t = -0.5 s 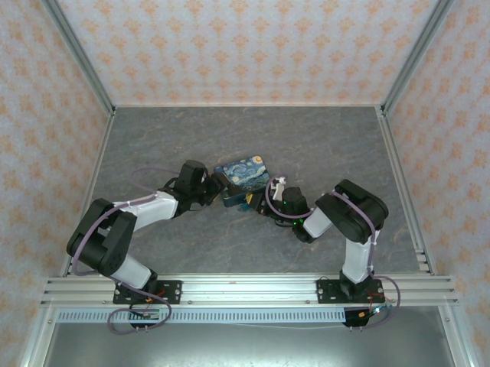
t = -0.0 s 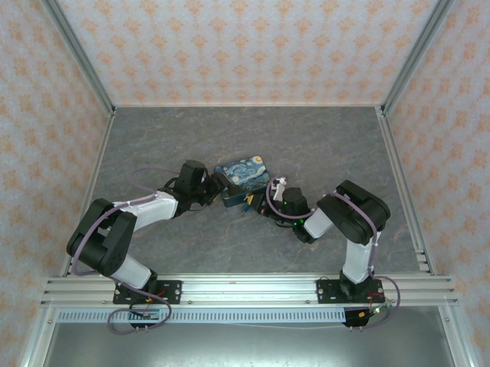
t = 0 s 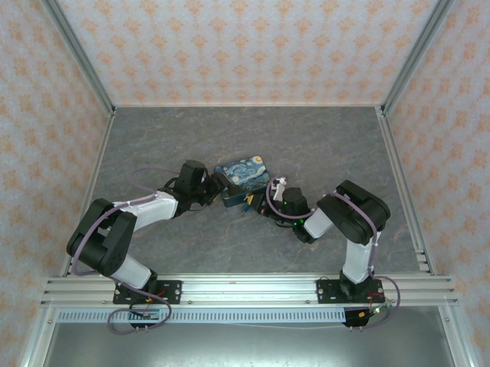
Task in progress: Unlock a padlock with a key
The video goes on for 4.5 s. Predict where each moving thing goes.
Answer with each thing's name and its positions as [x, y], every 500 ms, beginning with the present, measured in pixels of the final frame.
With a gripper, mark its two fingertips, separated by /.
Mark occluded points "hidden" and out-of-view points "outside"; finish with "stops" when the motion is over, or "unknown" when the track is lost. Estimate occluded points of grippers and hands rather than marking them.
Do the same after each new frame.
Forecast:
small blue padlock with key: [247, 206] [252, 202] [258, 198] [266, 201] [274, 216] [276, 227] [278, 236] stops
robot's left gripper: [219, 191]/[228, 182] [219, 191]/[228, 182] [220, 192]/[229, 183] [206, 193]/[221, 180] [184, 178]/[206, 167] [175, 180]/[199, 171] [143, 168]/[171, 159] [131, 172]/[161, 164] [139, 175]/[167, 170] [143, 174]/[170, 170]
robot's right gripper: [246, 201]/[247, 201] [249, 200]/[249, 200] [257, 195]/[257, 195] [266, 192]/[266, 192] [276, 219]/[276, 219] [275, 219]/[284, 218] [316, 175]/[344, 174] [336, 177]/[364, 181] [326, 176]/[352, 177] [326, 166]/[352, 167]

